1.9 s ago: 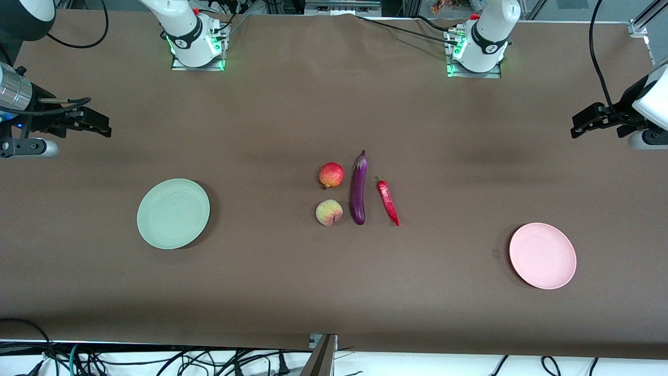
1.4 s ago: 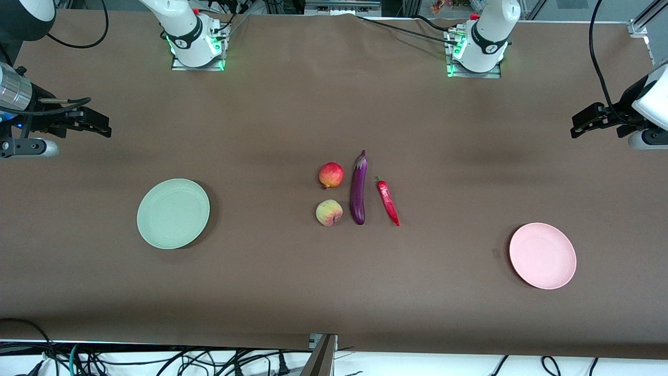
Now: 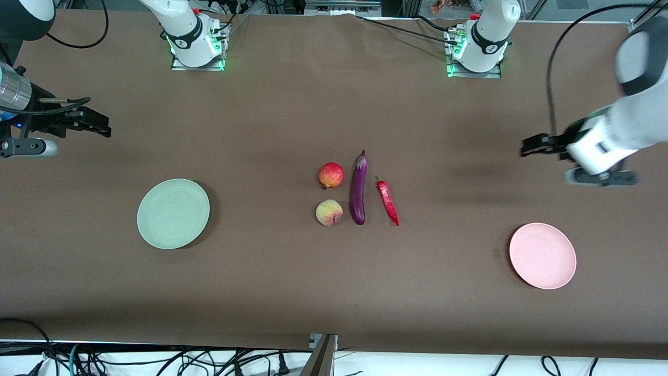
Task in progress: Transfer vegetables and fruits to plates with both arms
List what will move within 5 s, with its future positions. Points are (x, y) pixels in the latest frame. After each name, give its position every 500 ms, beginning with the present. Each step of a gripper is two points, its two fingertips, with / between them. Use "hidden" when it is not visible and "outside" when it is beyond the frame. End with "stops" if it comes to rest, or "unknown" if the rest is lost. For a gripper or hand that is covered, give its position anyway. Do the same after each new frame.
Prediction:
red chili pepper: (388, 202) (388, 202) (388, 202) (388, 202) (388, 202) hidden hidden hidden (547, 243) (548, 249) (549, 253)
robot's left gripper: (521, 153)/(557, 156) (420, 174)/(452, 175) (383, 198)/(413, 195) (373, 199)/(399, 194) (381, 191)/(394, 189) (383, 191)/(391, 190) (418, 199)/(426, 198) (489, 214)/(498, 214) (553, 233)/(561, 232) (554, 248)/(565, 244) (551, 253)/(577, 243)
robot's right gripper: (67, 134)/(108, 134) (66, 134)/(107, 134) (67, 134)/(108, 134) (67, 135)/(108, 135) (72, 140)/(113, 139) (94, 149)/(132, 147) (132, 162)/(168, 159) (209, 174)/(242, 179) (277, 187)/(307, 193) (300, 190)/(328, 196) (310, 189)/(336, 195)

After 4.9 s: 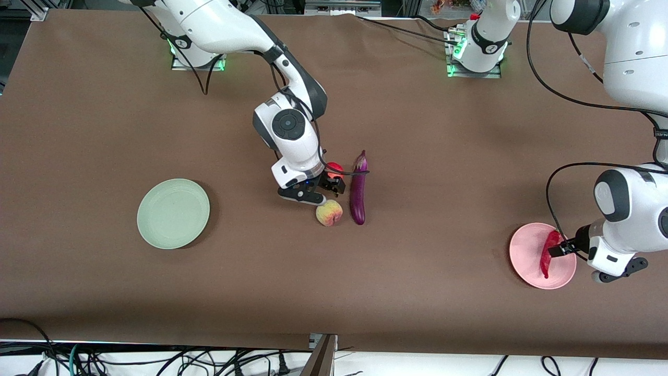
red pomegranate: (331, 174) (331, 174) (332, 174) (333, 174) (334, 174) (334, 174) (334, 174) (334, 174) (334, 174) (305, 181) (206, 203)
robot's left gripper: (551, 251)/(574, 242) (530, 253)/(559, 246) (490, 228)/(524, 225) (467, 202)/(502, 201) (465, 199)/(500, 198) (462, 197)/(497, 197) (462, 197)/(497, 197) (462, 197)/(497, 197) (454, 194)/(489, 195) (400, 188)/(432, 193) (362, 192)/(390, 198)
robot's right gripper: (308, 190)/(335, 195) (315, 187)/(341, 193) (316, 186)/(342, 192) (321, 185)/(341, 189) (324, 186)/(338, 189) (317, 182)/(342, 188) (319, 178)/(345, 183) (321, 175)/(346, 179) (323, 175)/(345, 179) (288, 180)/(312, 184) (189, 203)/(216, 203)

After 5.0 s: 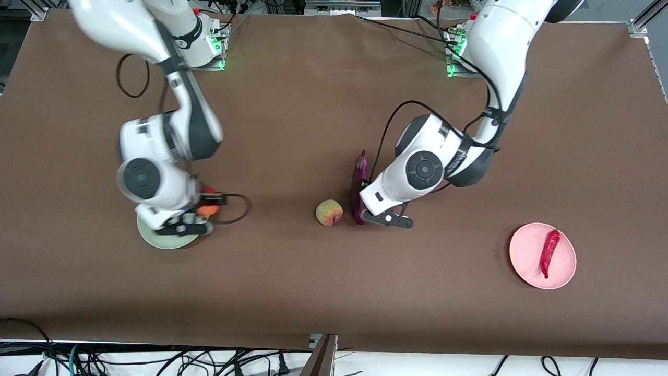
purple eggplant: (358, 189) (379, 195) (400, 201) (422, 207) (512, 218) (547, 229) (541, 238) (535, 240) stops
red pomegranate: (206, 203) (189, 208) (172, 212) (156, 217) stops
robot's left gripper: (362, 192)/(390, 198) (347, 187)/(372, 193) (354, 189)/(365, 191) (411, 201)/(422, 202) (517, 216)/(528, 218) (549, 226)/(560, 231) (538, 228)/(548, 233) (535, 232)/(562, 247) (534, 242)/(565, 250) (548, 190)/(584, 192) (571, 183)/(614, 186)
robot's right gripper: (189, 203)/(216, 203) (135, 212)/(160, 211) (143, 218)/(167, 217) (145, 218)/(169, 217) (138, 227)/(169, 224) (198, 228)/(229, 226) (270, 223)/(300, 224) (303, 220)/(332, 221) (312, 216)/(340, 217) stops

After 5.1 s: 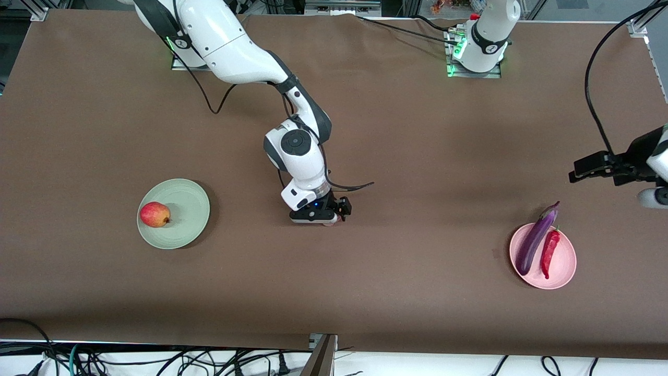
yellow-pink peach: (329, 213) (329, 213) (329, 213) hidden hidden (248, 210) (199, 214) (170, 215) (178, 213) stops
robot's left gripper: (572, 178)/(613, 181) (563, 174)/(603, 174) (574, 158)/(614, 157) (572, 143)/(612, 142) stops
robot's right gripper: (316, 219)/(342, 220) (320, 221)/(339, 222) (320, 221)/(339, 222) (317, 220)/(335, 221) (300, 214)/(320, 215) (254, 216)/(275, 214) (187, 227)/(209, 221) (154, 227)/(174, 221) (169, 226)/(188, 220) (168, 225)/(190, 219) (149, 229)/(180, 220)

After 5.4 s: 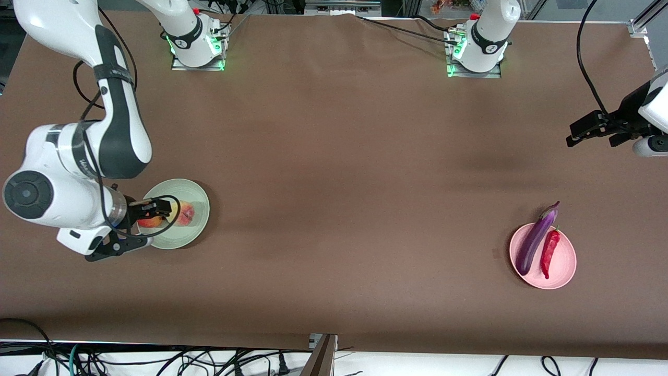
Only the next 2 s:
robot's right gripper: (131, 223)/(165, 213) (102, 206)/(140, 196) (63, 171)/(106, 162) (49, 143)/(90, 136) (63, 135)/(105, 130)

